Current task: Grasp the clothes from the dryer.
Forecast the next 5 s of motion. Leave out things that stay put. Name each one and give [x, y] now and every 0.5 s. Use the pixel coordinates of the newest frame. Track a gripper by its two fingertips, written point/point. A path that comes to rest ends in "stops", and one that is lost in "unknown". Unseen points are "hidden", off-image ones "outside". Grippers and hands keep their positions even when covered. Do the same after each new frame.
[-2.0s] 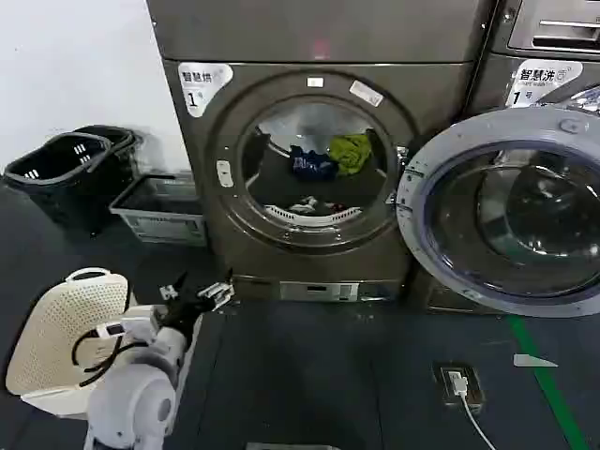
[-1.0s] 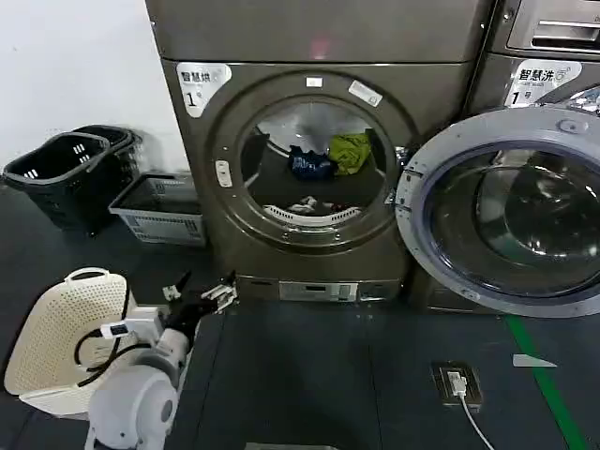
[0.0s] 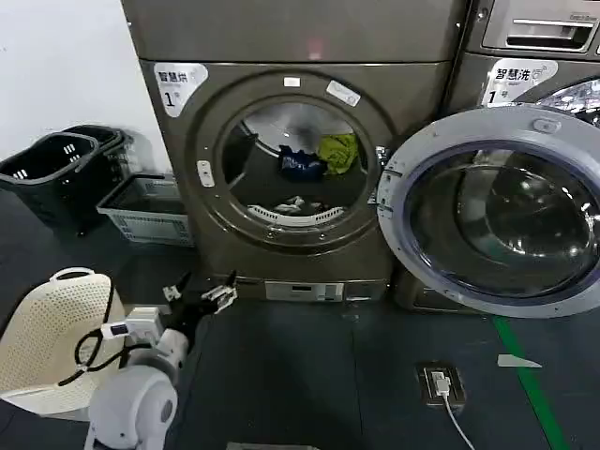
gray patterned garment: [298, 210] [292, 210] [287, 210] [280, 210] [273, 210] [271, 210] [270, 212] [270, 215] [270, 218] [271, 222] [270, 225]

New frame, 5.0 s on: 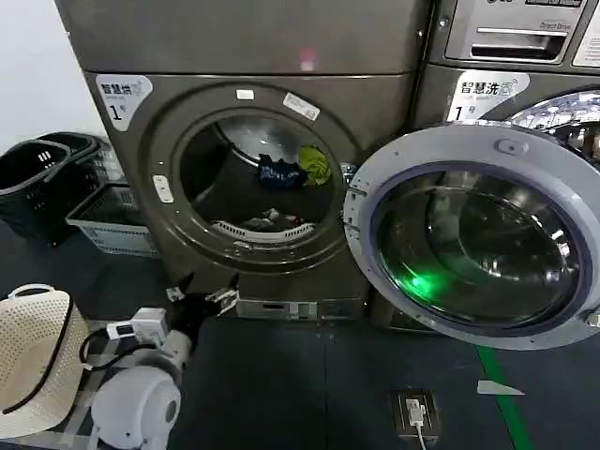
gray patterned garment: [270, 225] [269, 229] [268, 233] [267, 236] [267, 242] [266, 248] [265, 255] [264, 262] [264, 267] [263, 275] [263, 283]

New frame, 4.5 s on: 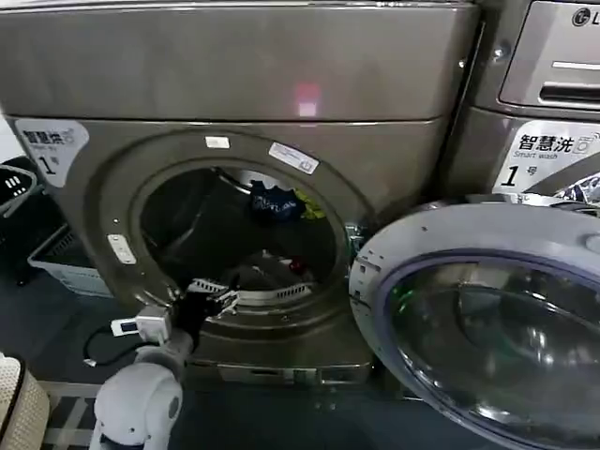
gray patterned garment: [263, 275] [263, 283] [263, 291] [262, 299] [261, 308] [261, 311] [261, 311] [261, 311] [262, 311] [262, 311] [268, 309]
robot gripper: [194, 272]/[238, 273] [194, 272]/[238, 273] [193, 272]/[237, 273] [192, 271]/[236, 272] [193, 270]/[237, 271] [197, 262]/[240, 268] [195, 250]/[234, 270] [202, 248]/[235, 277] [222, 261]/[247, 288] [242, 274]/[259, 300] [249, 278]/[261, 297]

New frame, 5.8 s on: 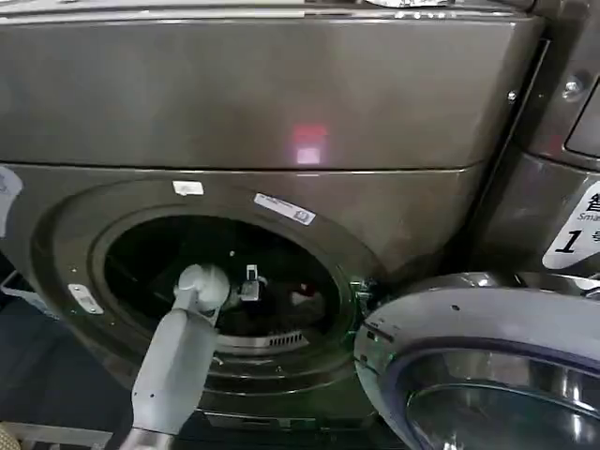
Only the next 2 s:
gray patterned garment: [276, 307] [278, 283] [271, 271] [259, 267] [247, 262]
robot gripper: [261, 286]/[265, 292] [261, 255]/[266, 261] [254, 239]/[260, 244] [243, 234]/[249, 237] [232, 228]/[238, 230]

